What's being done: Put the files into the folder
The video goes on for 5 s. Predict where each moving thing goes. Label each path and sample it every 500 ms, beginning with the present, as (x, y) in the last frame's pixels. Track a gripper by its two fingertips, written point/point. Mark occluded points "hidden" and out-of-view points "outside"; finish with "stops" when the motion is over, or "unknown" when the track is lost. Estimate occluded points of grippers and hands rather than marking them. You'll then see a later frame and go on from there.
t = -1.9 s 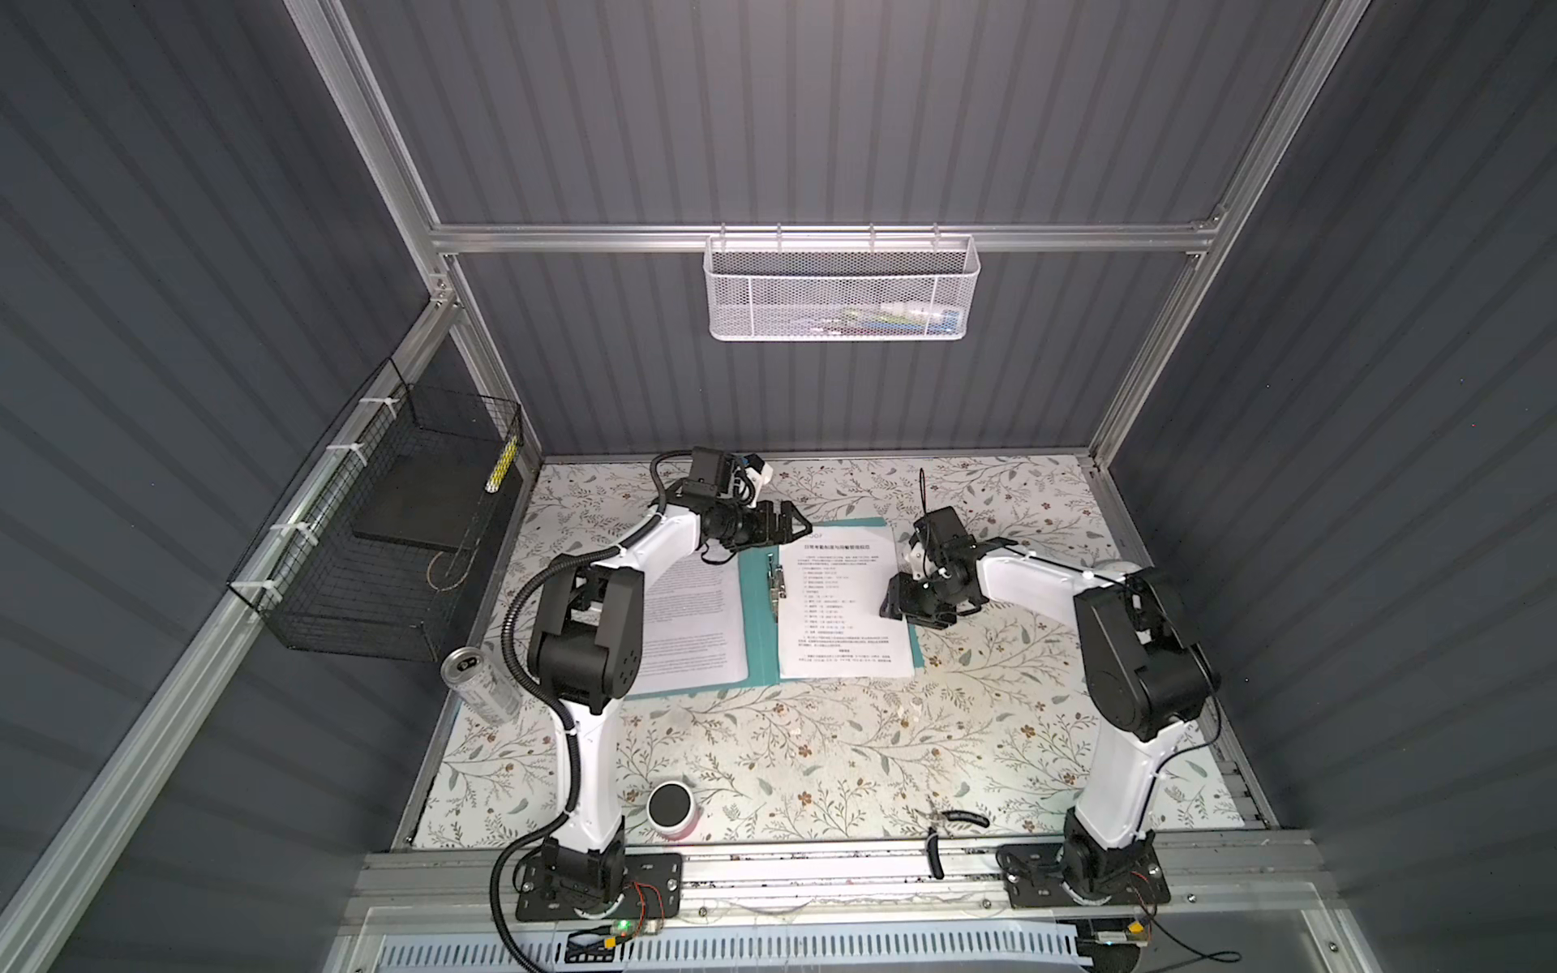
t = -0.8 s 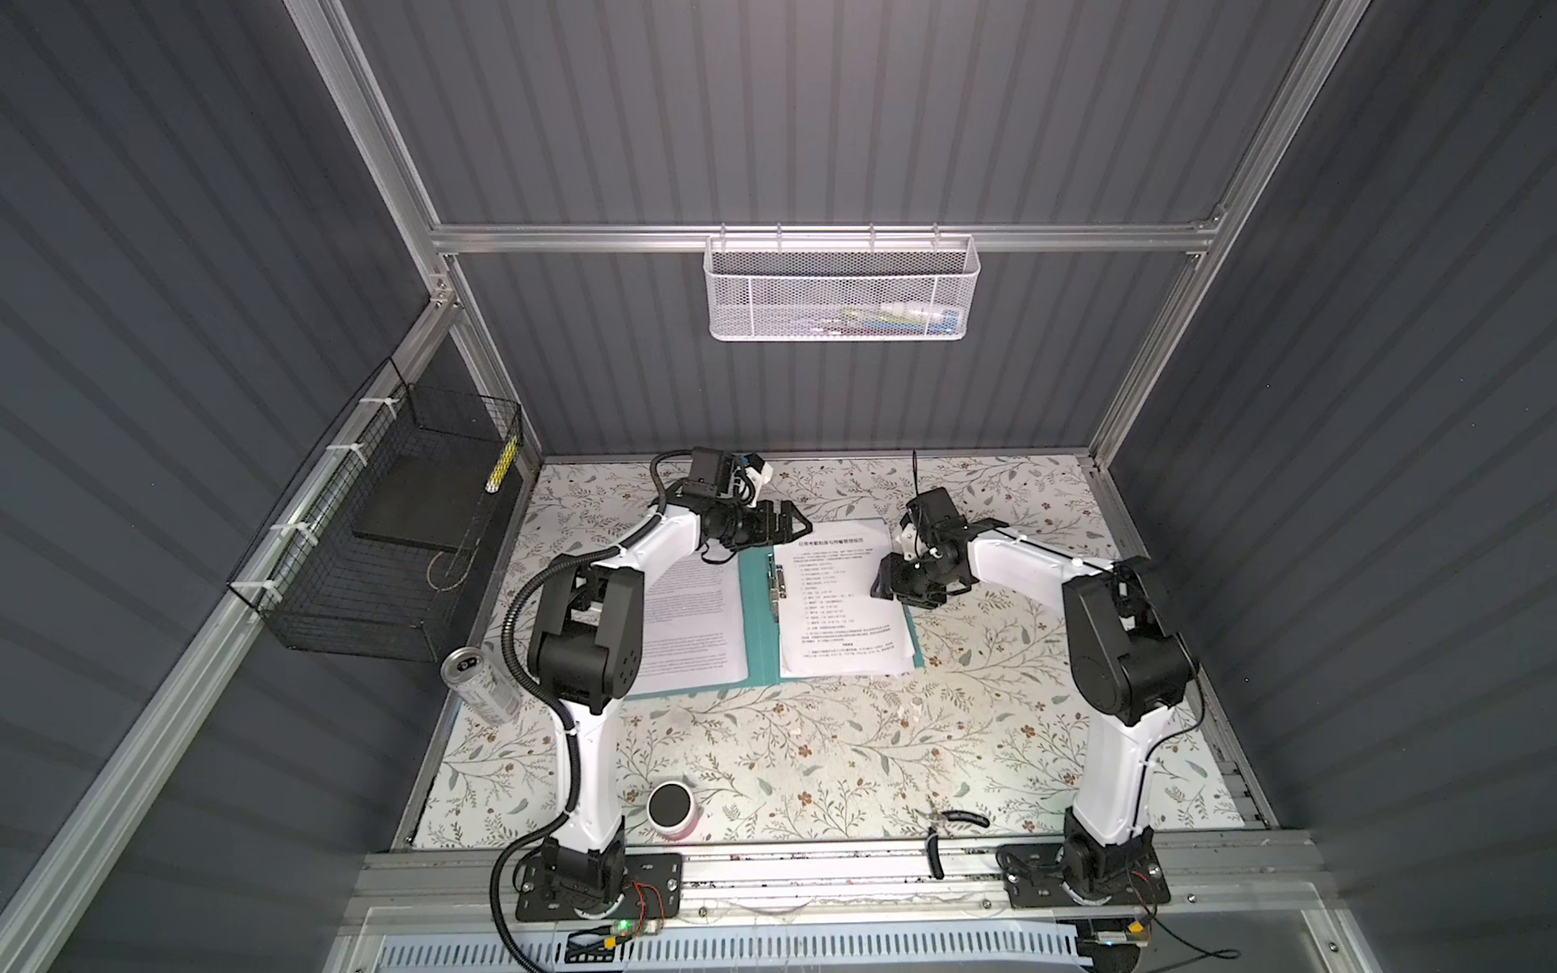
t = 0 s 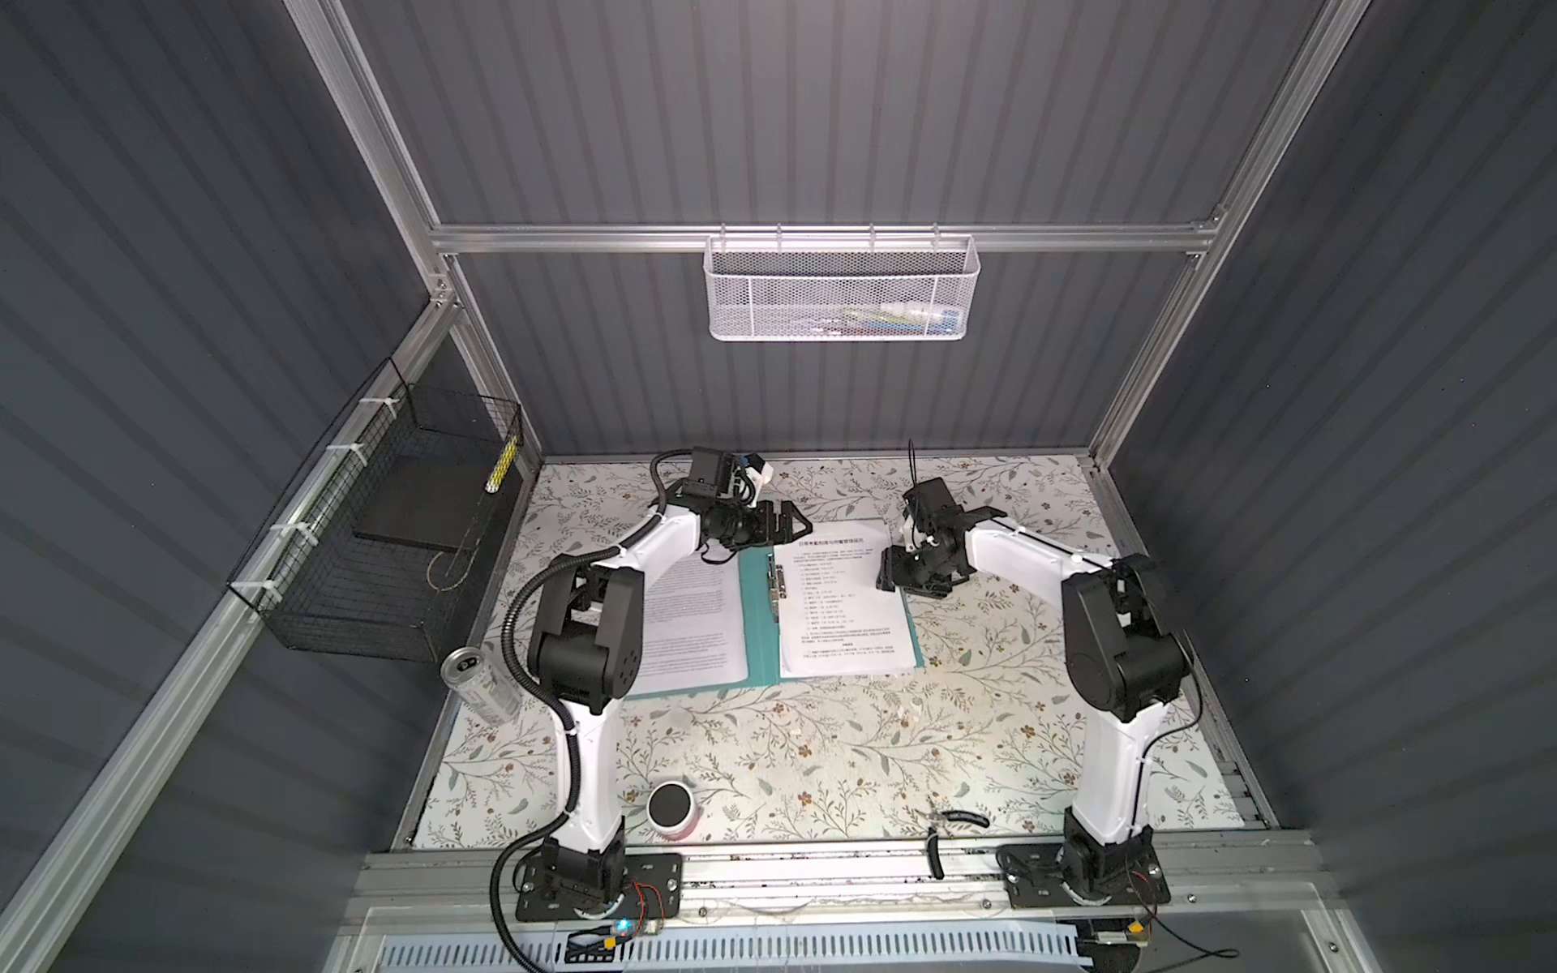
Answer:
robot's left gripper: (772, 535)/(811, 528) (770, 545)/(810, 538) (770, 545)/(810, 539) (771, 545)/(810, 539) (771, 546)/(809, 539) (771, 546)/(809, 539) (770, 545)/(810, 539) (754, 557)/(795, 551) (751, 563)/(791, 559) (765, 555)/(802, 552) (767, 552)/(803, 549)
robot's right gripper: (876, 585)/(908, 590) (872, 547)/(903, 551) (871, 536)/(901, 539) (861, 527)/(891, 531) (859, 531)/(888, 536) (851, 520)/(879, 526) (848, 527)/(876, 531) (882, 510)/(915, 515) (855, 555)/(882, 561) (856, 577)/(881, 583) (870, 587)/(897, 594)

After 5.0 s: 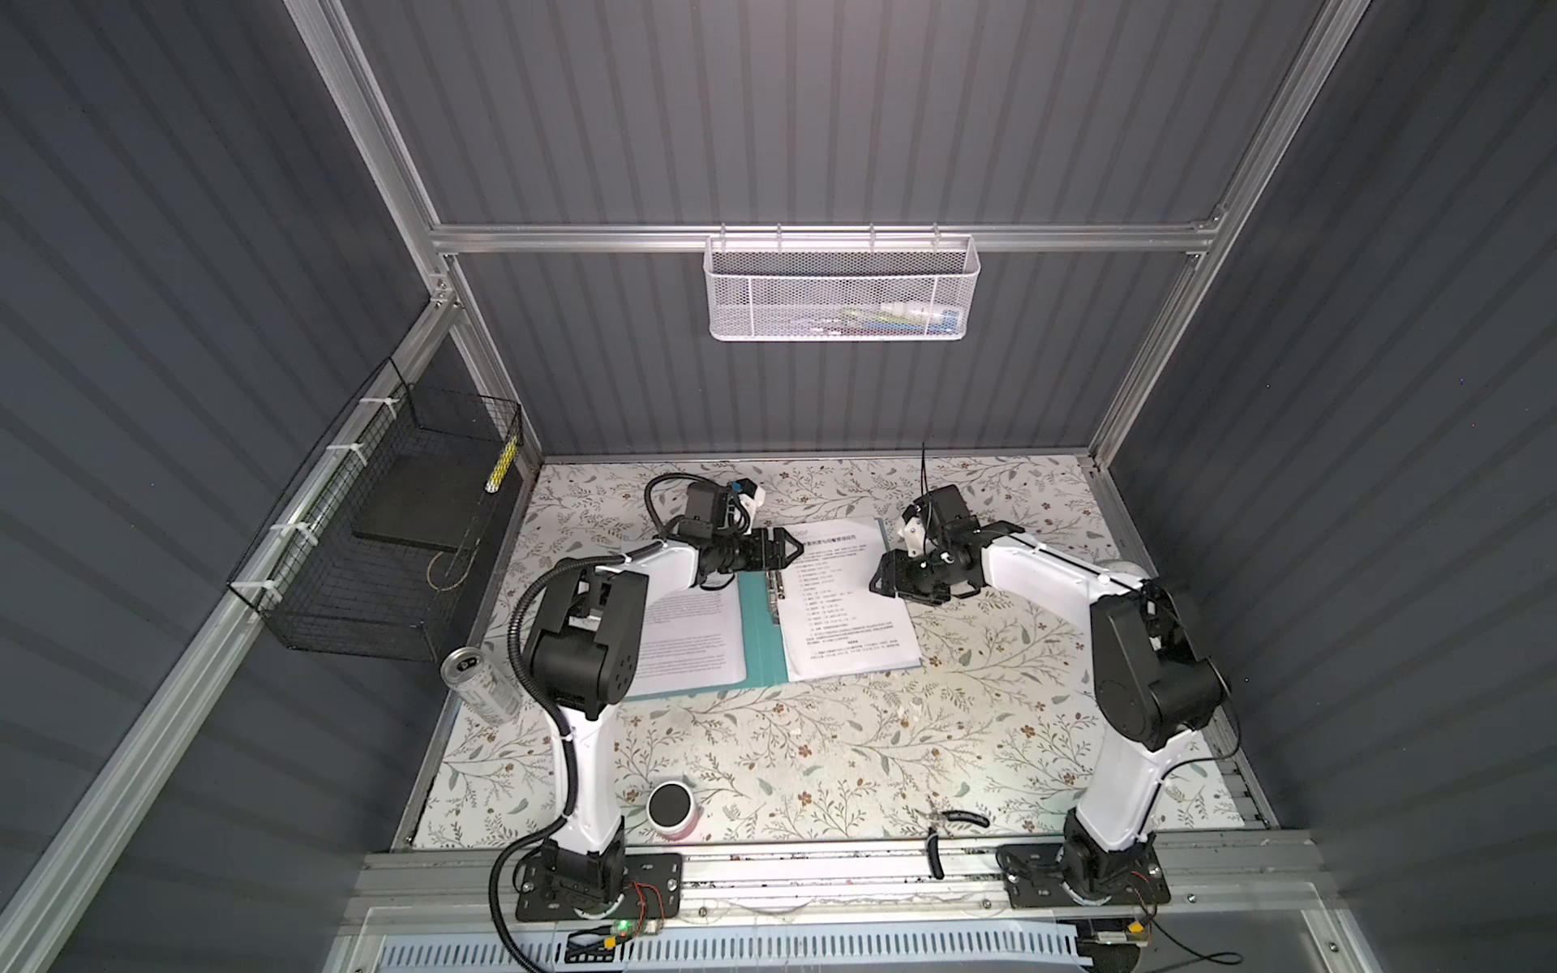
robot's left gripper: (767, 552)/(803, 549) (769, 557)/(805, 553) (774, 559)/(807, 555) (779, 558)/(810, 554) (778, 559)/(809, 557) (779, 583)/(811, 582) (772, 563)/(809, 564) stops
robot's right gripper: (870, 587)/(897, 594) (870, 590)/(898, 596) (870, 590)/(898, 596) (870, 591)/(898, 597) (871, 592)/(898, 598) (884, 606)/(913, 612) (896, 620)/(927, 625) (882, 632)/(913, 636) stops

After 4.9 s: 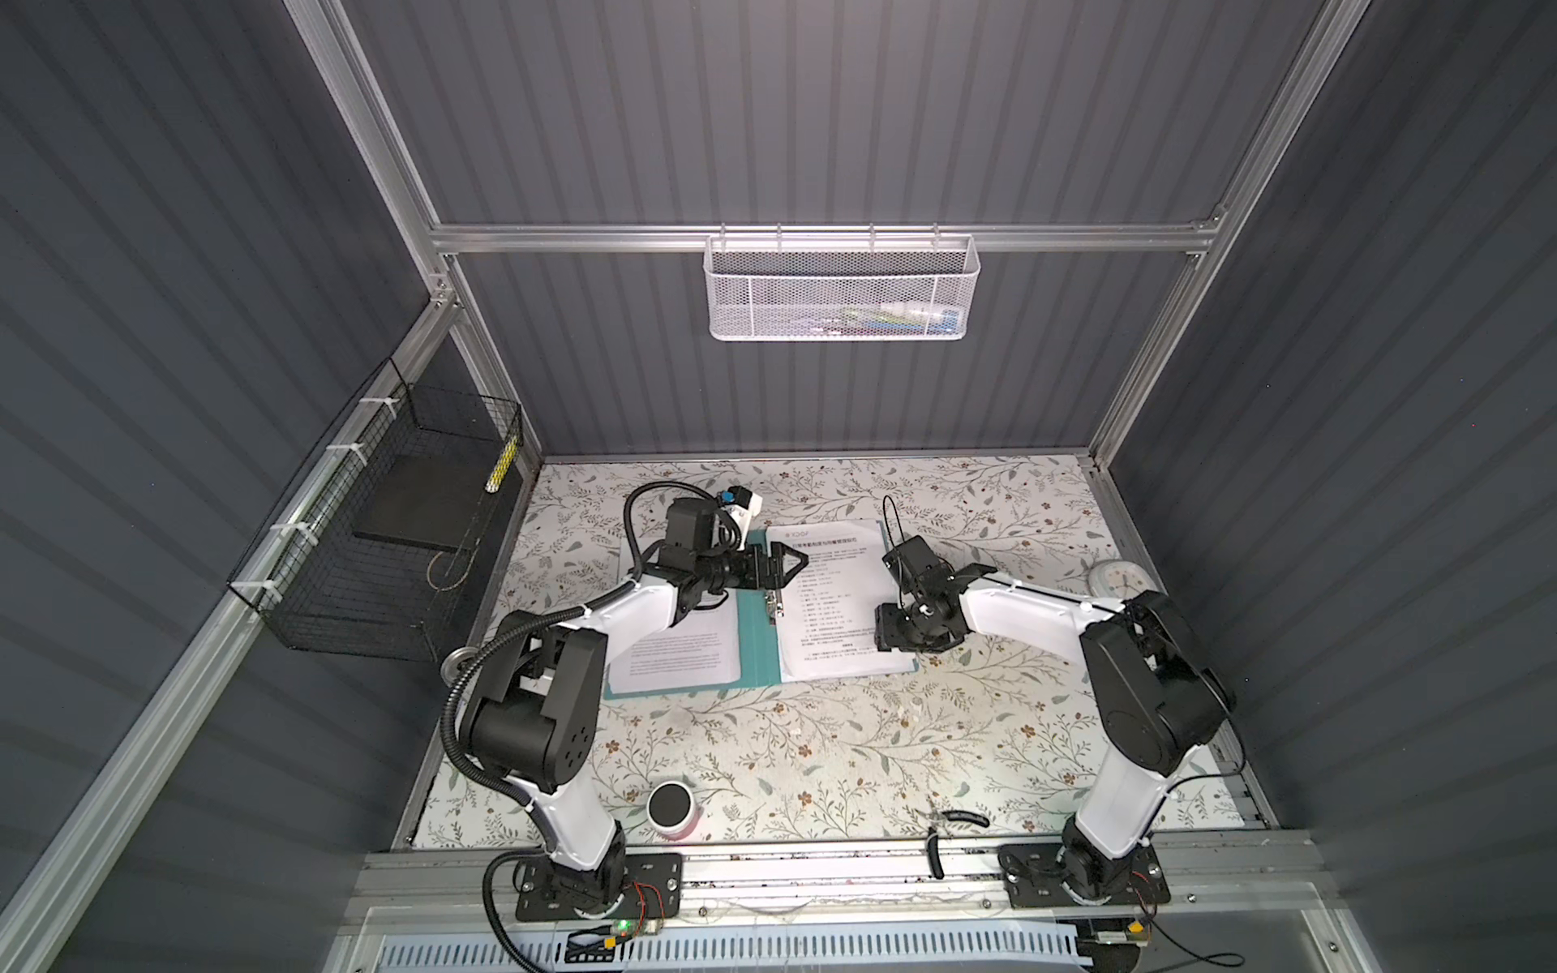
robot's left gripper: (769, 559)/(807, 560) (769, 559)/(807, 560) (763, 563)/(803, 563) (724, 581)/(766, 576) (695, 629)/(735, 619) (700, 632)/(739, 620) (701, 631)/(740, 620) (699, 632)/(737, 620) (701, 636)/(736, 625) (705, 640)/(735, 629) (709, 645)/(732, 637)
robot's right gripper: (876, 640)/(908, 641) (873, 640)/(906, 641) (878, 640)/(913, 640) (855, 589)/(870, 591) (791, 582)/(798, 585) (768, 584)/(776, 590) (763, 587)/(770, 594) (763, 596)/(770, 602) (761, 597)/(766, 603) (763, 603)/(766, 606) (766, 611)/(767, 612)

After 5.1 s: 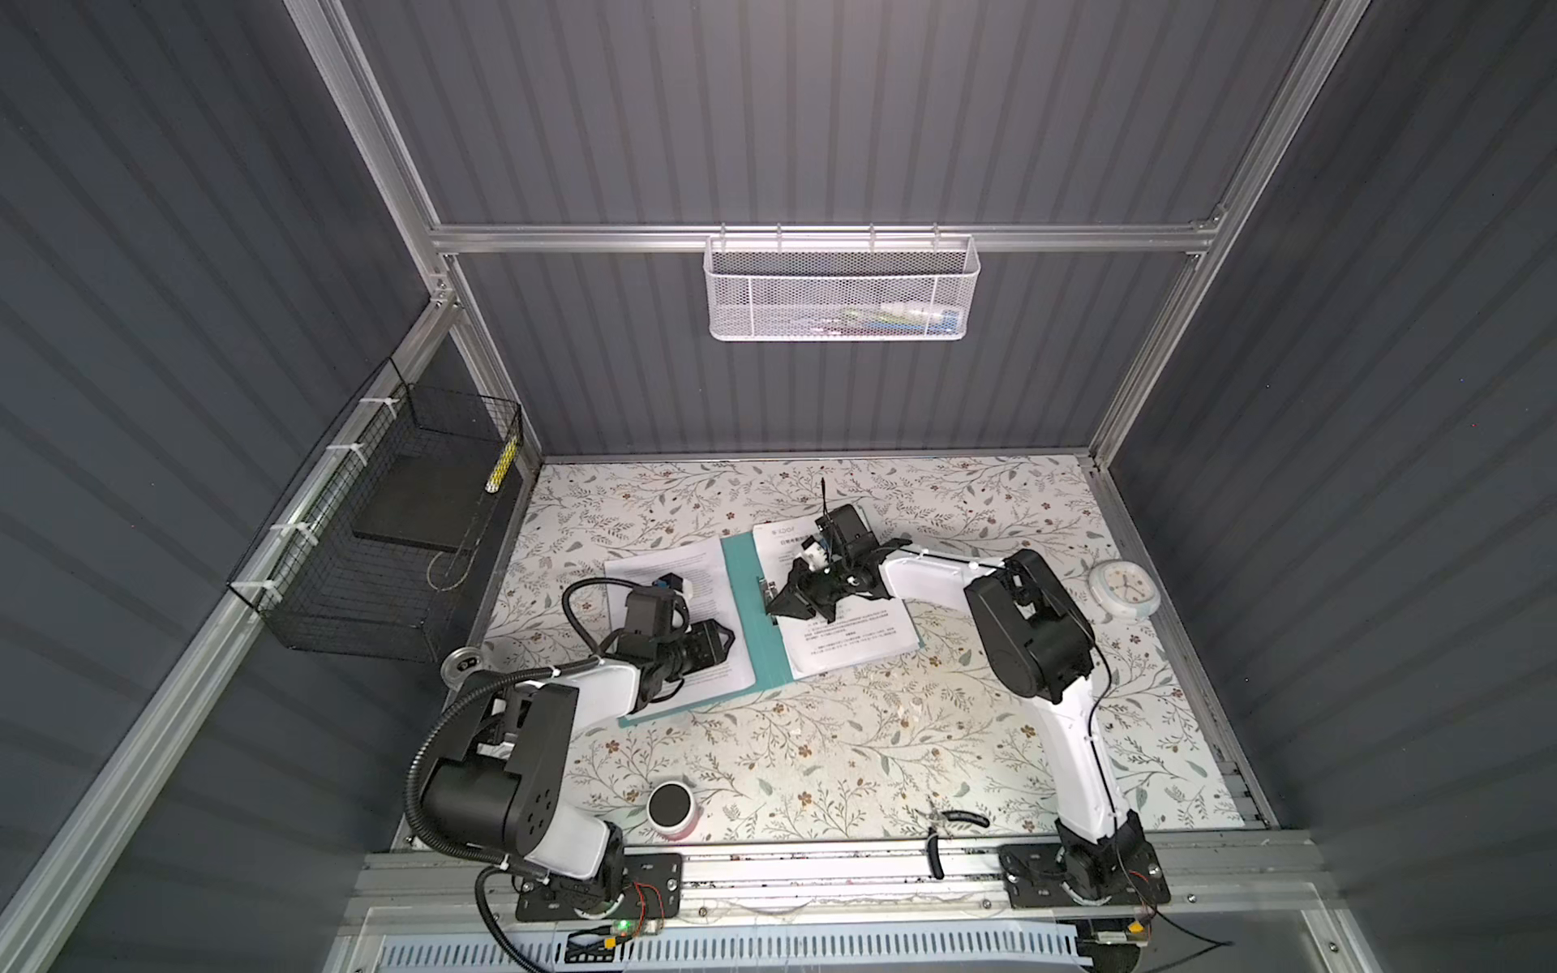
teal folder: (759, 613) (764, 613) (766, 613) (768, 611) (769, 611) (771, 611) (798, 606) stops
stack of printed white sheets: (834, 596) (842, 603) (844, 603) (846, 603) (847, 603) (852, 603) (878, 603) (878, 603) (878, 603) (882, 601) (883, 591)
robot's left gripper: (710, 644)/(732, 636) (711, 636)/(728, 629) (712, 635)/(729, 629) (713, 635)/(730, 629) (715, 633)/(732, 627) (711, 632)/(740, 621) (681, 618)/(723, 605) (635, 620)/(688, 599) (636, 644)/(689, 621) (647, 651)/(697, 629) (661, 642)/(695, 620)
robot's right gripper: (767, 612)/(767, 612) (774, 618)/(775, 618) (781, 621)/(782, 622) (785, 622)/(786, 623) (780, 620)/(781, 621) (785, 618)/(786, 619) (809, 602)/(824, 613) (894, 563)/(934, 575) (926, 582)/(965, 599) (916, 585)/(952, 602) (912, 572)/(942, 589)

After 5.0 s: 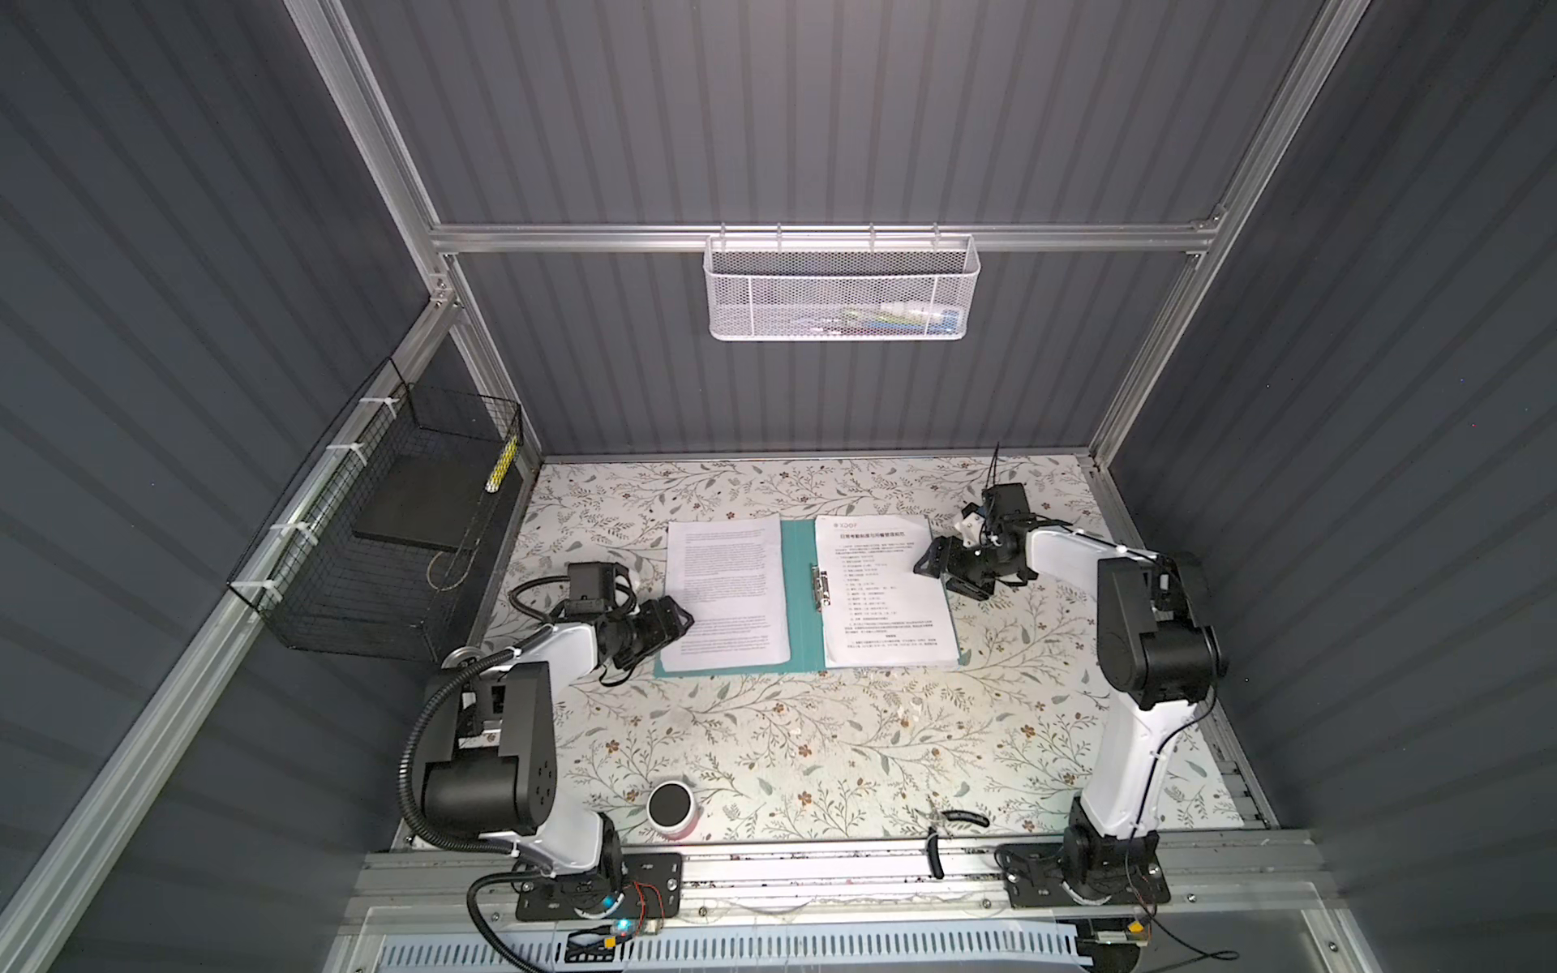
teal folder: (805, 598) (793, 581) (788, 584) (807, 576) (827, 573) (841, 579) stops
stack of printed white sheets: (883, 591) (868, 589) (861, 591) (859, 594) (858, 594) (853, 597) (850, 597) hidden hidden hidden hidden
robot's left gripper: (661, 642)/(695, 620) (685, 614)/(707, 597) (683, 605)/(710, 586) (725, 586)/(760, 577) (786, 611)/(830, 610) (856, 616)/(908, 625) (831, 586)/(886, 598) (790, 585)/(843, 589) (739, 574)/(798, 583) (570, 604)/(634, 590) (593, 607)/(652, 598)
robot's right gripper: (912, 572)/(942, 589) (903, 577)/(931, 592) (897, 580)/(924, 596) (893, 583)/(921, 598) (894, 584)/(922, 600) (897, 587)/(925, 607) (911, 578)/(940, 600) (901, 546)/(928, 568) (907, 554)/(947, 574) (919, 539)/(973, 548) (968, 566)/(1030, 567)

